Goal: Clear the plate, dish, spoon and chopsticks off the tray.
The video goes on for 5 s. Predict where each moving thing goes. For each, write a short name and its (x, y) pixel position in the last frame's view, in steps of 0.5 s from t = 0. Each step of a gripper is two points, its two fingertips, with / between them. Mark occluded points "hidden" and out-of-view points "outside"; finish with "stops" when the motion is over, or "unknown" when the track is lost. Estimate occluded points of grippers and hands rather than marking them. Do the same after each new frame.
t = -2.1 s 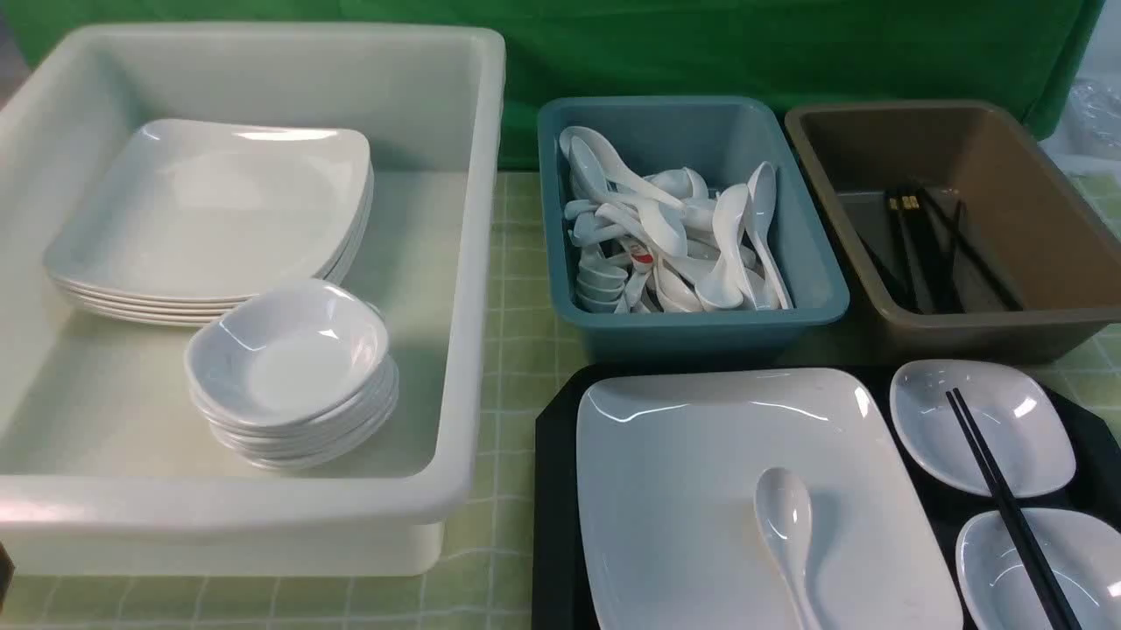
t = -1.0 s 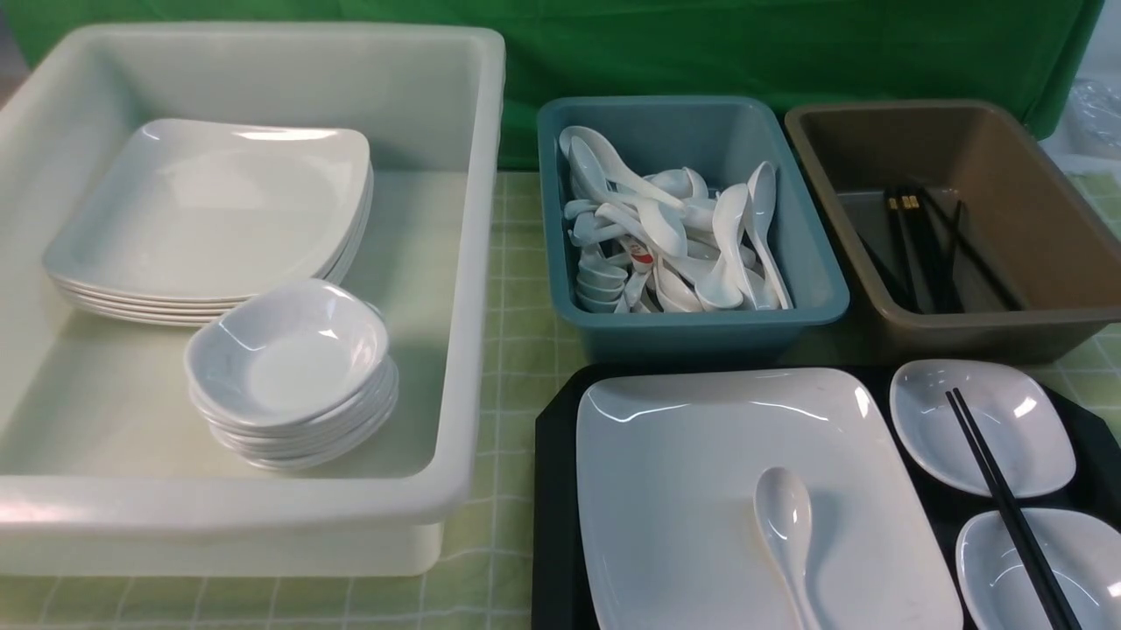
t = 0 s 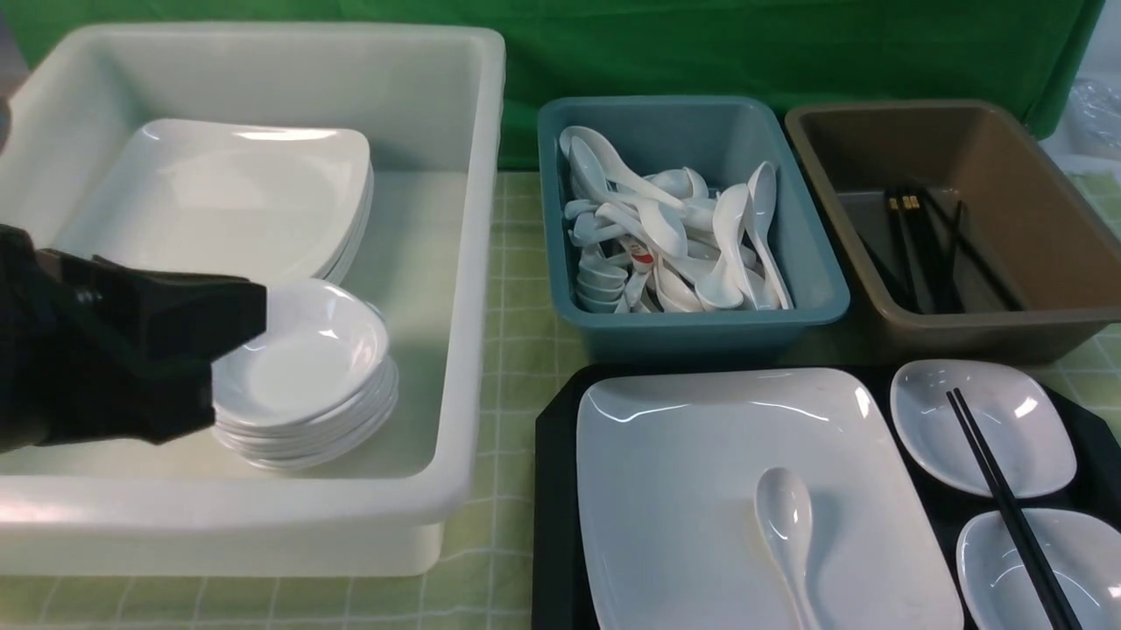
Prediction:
black chopsticks: (1014, 515) (1014, 515) (1014, 515) (995, 442) (971, 351) (947, 290) (921, 248) (921, 254) (921, 254) (921, 254) hidden
small white dish: (1046, 576) (1046, 576) (1046, 576) (1046, 576) (1046, 576) (1046, 576) (1046, 576) (1046, 576) (1046, 576) (1060, 548) (462, 288)
robot's left gripper: (247, 301)/(249, 302) (304, 322)/(306, 323) (287, 368)/(288, 369) (279, 359)/(281, 361) (263, 305)/(265, 307) (208, 154)/(210, 155) (242, 221)/(243, 222) (239, 257)/(241, 259) (240, 260)/(242, 262) (247, 278)/(249, 280) outside
robot's right gripper: outside (1119, 571)/outside (1066, 589)/(1118, 578) (1027, 597)/(1077, 591) (1044, 585)/(1062, 578) (944, 133)/(961, 134) (912, 203)/(963, 206) (1014, 449)/(1066, 428) outside/(1029, 628) outside/(1049, 624) (471, 290)/(478, 278)

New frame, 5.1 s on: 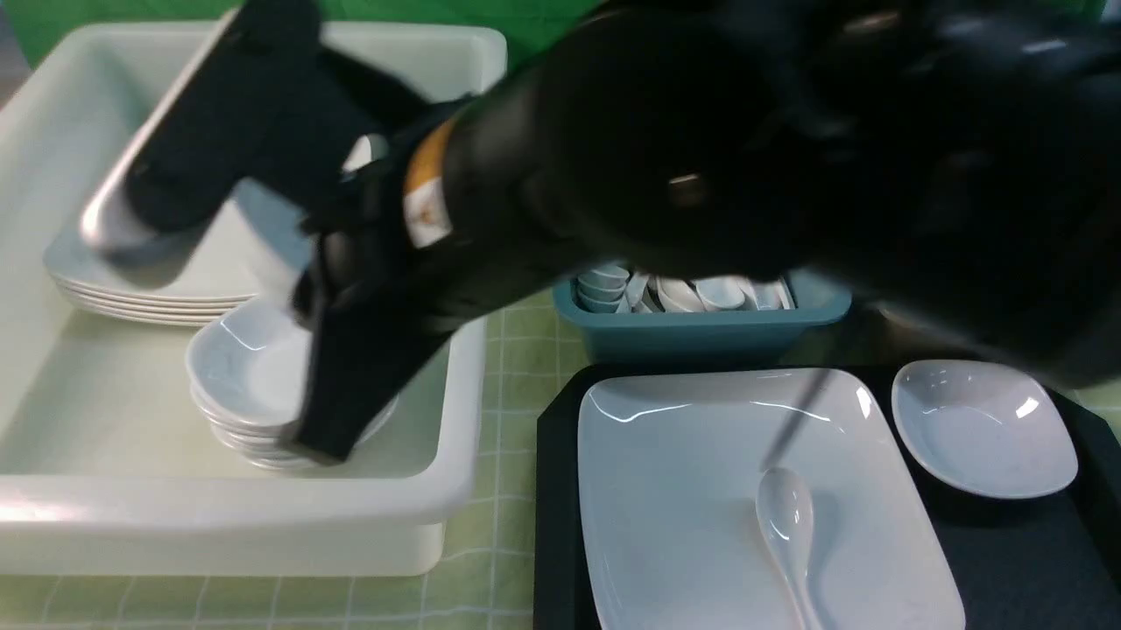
small white dish: (312, 224) (289, 343) stops
small white dish: (983, 427) (983, 427) (983, 427) (983, 427) (989, 420) (994, 412) (719, 381) (285, 337) stops
robot's left gripper: outside outside outside (71, 364)/(73, 365) (71, 363)/(74, 365) (72, 366)/(75, 368) outside outside outside (10, 326)/(13, 328) (11, 319)/(13, 321)
robot's right gripper: (325, 317)/(331, 304) (265, 390)/(275, 359) (414, 336)/(446, 264) (981, 497)/(1020, 448) (961, 518)/(995, 468) (973, 476)/(979, 467) (522, 289)/(529, 279) (242, 376)/(249, 351) (412, 386)/(455, 295) (823, 570)/(893, 540) (778, 599)/(845, 588)

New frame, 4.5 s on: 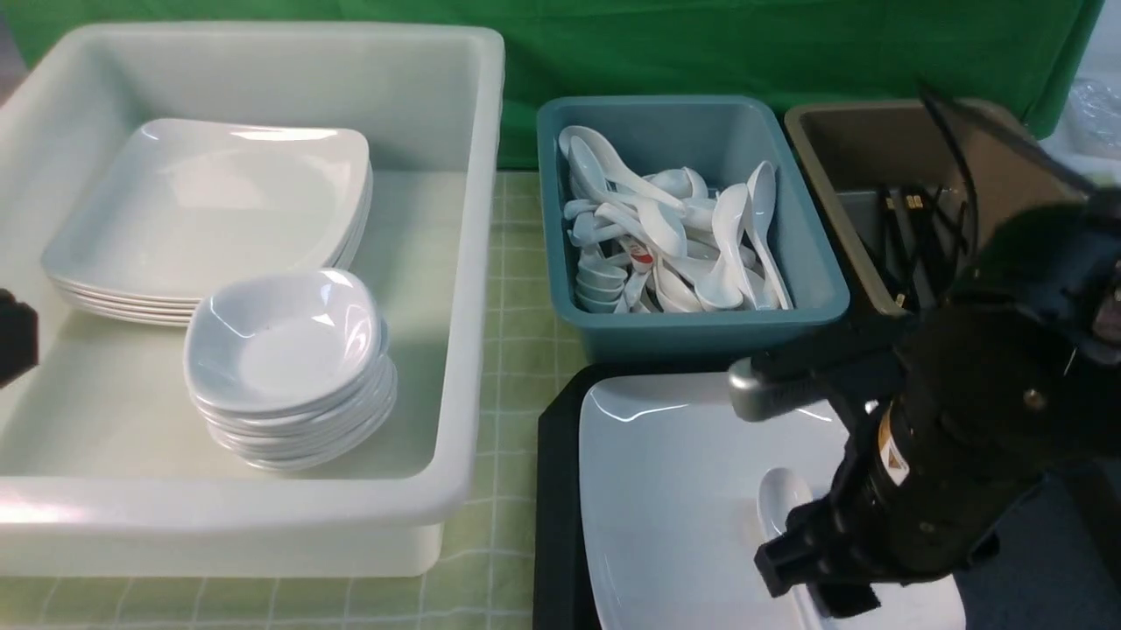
white soup spoon: (793, 548) (799, 528) (804, 509) (739, 302) (687, 173) stops
large white square plate: (758, 506) (758, 506) (758, 506) (758, 506) (758, 506) (758, 506) (758, 506) (768, 508) (797, 497) (657, 378) (242, 119)
robot's left gripper: (10, 326)/(13, 328) (11, 319)/(13, 321) (11, 318)/(13, 319) (88, 295)/(90, 297) (364, 417)/(366, 419) outside (659, 627)/outside (668, 628)/outside outside (711, 436)/(711, 445) (292, 148)/(295, 153)
robot's right gripper: (823, 570)/(893, 540) (778, 599)/(845, 588) (788, 529)/(806, 523) (747, 129)/(770, 132) (820, 168)/(846, 162) (1085, 448)/(1098, 442) outside outside outside outside outside

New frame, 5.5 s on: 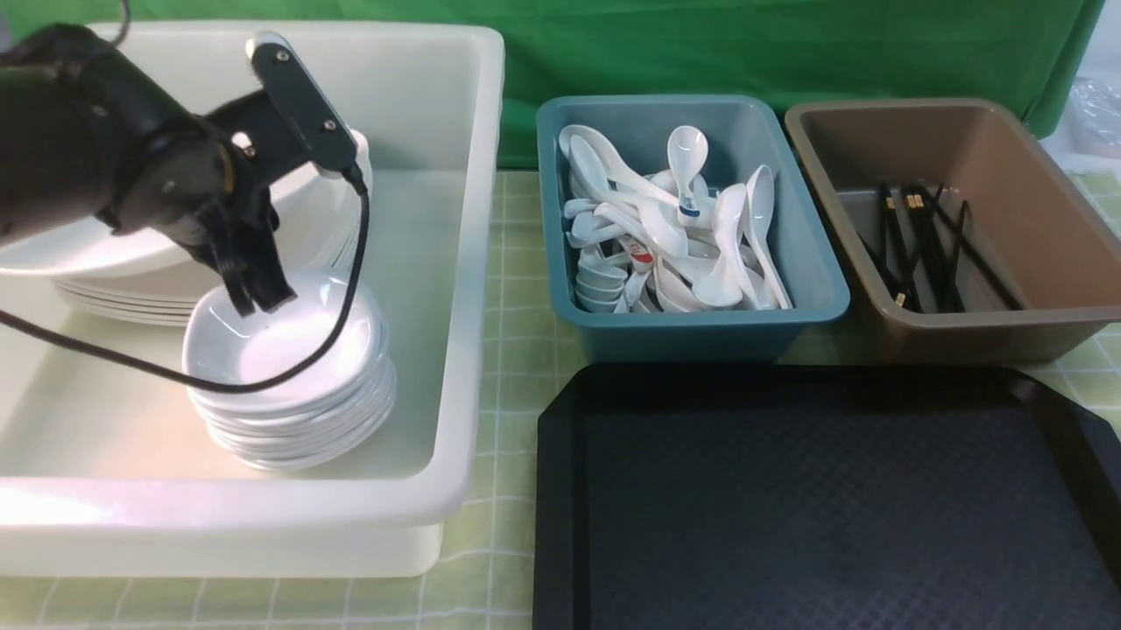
large white square plate: (175, 200) (188, 202) (200, 205) stops
robot's left gripper: (247, 224)/(250, 228) (275, 228)/(285, 245) (264, 196)/(304, 262) (269, 63)/(317, 92) (62, 249)/(65, 250) (109, 381)/(112, 383) (139, 433)/(141, 434) (139, 434)/(141, 435) (139, 434)/(142, 435) (138, 431)/(140, 433) outside

